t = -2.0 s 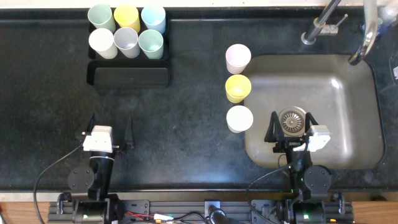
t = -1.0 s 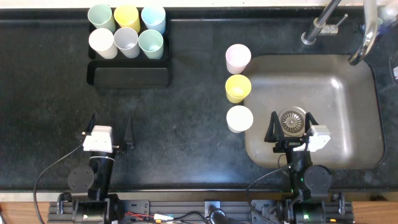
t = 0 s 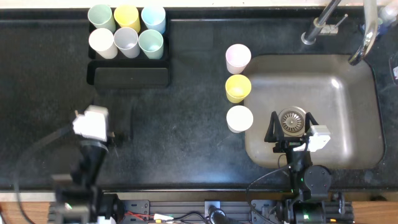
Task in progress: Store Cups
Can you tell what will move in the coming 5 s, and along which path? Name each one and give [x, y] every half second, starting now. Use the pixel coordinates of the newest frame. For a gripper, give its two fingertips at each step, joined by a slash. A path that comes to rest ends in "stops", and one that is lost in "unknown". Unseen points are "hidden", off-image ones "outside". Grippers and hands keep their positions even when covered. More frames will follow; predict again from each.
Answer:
pink cup: [238, 58] [238, 58] [238, 58] [238, 58] [237, 58] [219, 51] [167, 45] [86, 57] [95, 64] [96, 67] [103, 68]
robot's left gripper: [94, 100]/[130, 107] [147, 4]/[179, 12] [220, 34]/[251, 37] [206, 49]/[235, 45] [206, 60]/[235, 56] [220, 52]/[221, 52] [107, 33]/[107, 33] [74, 67]/[74, 67] [82, 73]/[82, 73] [83, 75]/[84, 75] [92, 75]/[92, 75]

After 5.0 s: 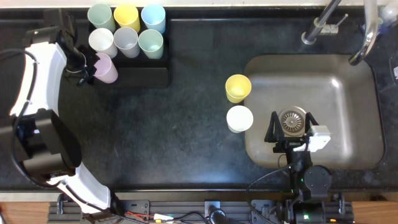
yellow cup: [238, 88] [238, 88] [238, 88] [238, 88] [238, 88] [230, 86] [191, 73] [152, 60] [135, 58] [131, 62] [127, 66]
robot's left gripper: [92, 75]/[92, 75] [85, 83]/[98, 69] [76, 78]/[96, 53] [175, 60]/[206, 49] [207, 87]/[236, 81] [208, 94]/[236, 87] [222, 90]/[222, 90] [155, 66]/[156, 66] [116, 66]/[117, 66] [118, 72]/[118, 72] [118, 74]/[118, 73]

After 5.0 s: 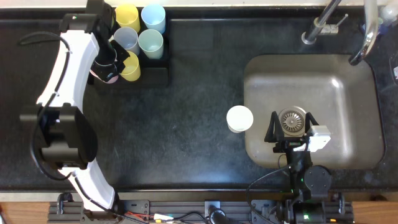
robot's left gripper: [118, 74]/[118, 73] [116, 78]/[123, 72] [101, 78]/[123, 54] [78, 132]/[108, 112] [79, 110]/[115, 107] [92, 116]/[125, 115] stops
robot's right gripper: [276, 113]/[309, 114] [276, 113]/[308, 114] [276, 113]/[308, 114] [276, 113]/[309, 114] [276, 113]/[308, 114] [276, 113]/[308, 114] [276, 113]/[308, 114] [277, 113]/[309, 114] [277, 113]/[309, 114] [276, 99]/[314, 100] [251, 118]/[281, 103]

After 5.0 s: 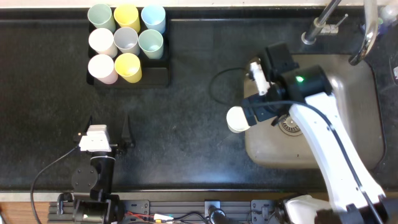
white cup: [239, 119] [239, 119] [239, 119] [233, 99] [187, 48] [149, 48] [154, 61] [157, 69] stops
robot's right gripper: [251, 118]/[281, 103] [244, 121]/[270, 105] [246, 119]/[270, 104] [252, 103]/[252, 103] [200, 29]/[200, 29] [163, 49]/[163, 49] [169, 60]/[169, 60] [170, 65]/[170, 65] [170, 66]/[170, 66] [168, 69]/[174, 64] [162, 72]/[184, 52]

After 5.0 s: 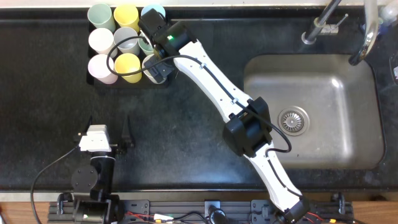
robot's right gripper: [162, 72]/[184, 52] [167, 36]/[196, 19] [274, 36]/[316, 37] [286, 54]/[326, 62] [280, 94]/[316, 100] [296, 105]/[331, 115] [307, 111]/[342, 124] [307, 111]/[342, 124] [284, 111]/[317, 116] [277, 112]/[309, 114] [277, 112]/[309, 114]

